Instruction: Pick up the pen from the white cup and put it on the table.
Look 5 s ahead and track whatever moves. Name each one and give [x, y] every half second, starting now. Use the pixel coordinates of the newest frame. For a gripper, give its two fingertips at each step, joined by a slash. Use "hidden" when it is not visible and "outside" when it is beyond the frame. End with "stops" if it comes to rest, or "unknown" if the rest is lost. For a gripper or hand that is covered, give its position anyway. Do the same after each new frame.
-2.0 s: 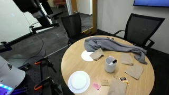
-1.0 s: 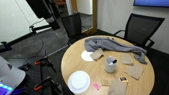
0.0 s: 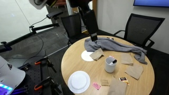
gripper: [96, 40]/[89, 29] [105, 46]/[97, 36] [111, 51]/[103, 42] [115, 54]/[107, 45] [117, 56]/[110, 47] [116, 59]/[109, 51] [115, 60]/[109, 52] [116, 62]/[109, 54] [118, 63]/[112, 55] [118, 61]/[114, 55] [116, 61]/[113, 56]

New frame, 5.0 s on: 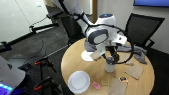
white marker pen with black cap: [111, 64] [111, 64] [111, 64] [111, 64] [111, 64] [112, 65] [112, 63] [113, 58] [114, 50] [106, 45] [98, 47]
gripper: [116, 61]/[113, 56] [115, 62]/[112, 58] [114, 63]/[112, 60] [113, 63]/[112, 61] [115, 63]/[113, 61] [116, 62]/[114, 61] [115, 60]/[114, 58] [117, 53]/[116, 52] [118, 43]/[116, 42] [110, 36]/[107, 35] [102, 40]/[100, 40]

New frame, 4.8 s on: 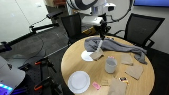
white marker pen with black cap: [100, 45] [95, 51] [95, 55] [95, 59] [94, 62] [92, 64] [90, 66] [91, 67] [92, 68] [91, 68] [89, 67]
gripper: [104, 38]/[102, 37] [100, 44]/[97, 43] [101, 51]/[99, 50] [102, 55]/[99, 54] [100, 55]/[98, 54] [97, 56]/[94, 56] [94, 59]/[92, 59] [94, 61]/[92, 60] [96, 61]/[94, 60] [98, 60]/[92, 59] [100, 53]/[91, 53]

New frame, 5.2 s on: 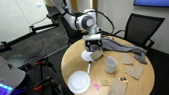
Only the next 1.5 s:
gripper: [99, 50]/[90, 50] [97, 43]/[87, 44] [94, 38]/[85, 40] [93, 38]/[83, 39]

